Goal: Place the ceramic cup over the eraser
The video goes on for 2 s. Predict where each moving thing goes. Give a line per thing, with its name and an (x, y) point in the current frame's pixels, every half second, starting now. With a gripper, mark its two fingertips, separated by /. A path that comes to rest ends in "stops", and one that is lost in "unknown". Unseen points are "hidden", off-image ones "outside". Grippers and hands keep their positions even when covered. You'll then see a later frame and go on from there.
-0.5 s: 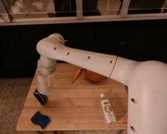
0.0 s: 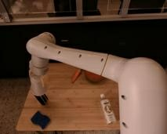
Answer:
white ceramic cup: (38, 88) (37, 90) (39, 93) stops
robot's right gripper: (37, 83)/(36, 82) (34, 85)/(33, 85) (38, 89)/(32, 86) (43, 92)/(28, 84) (41, 91)/(32, 86)

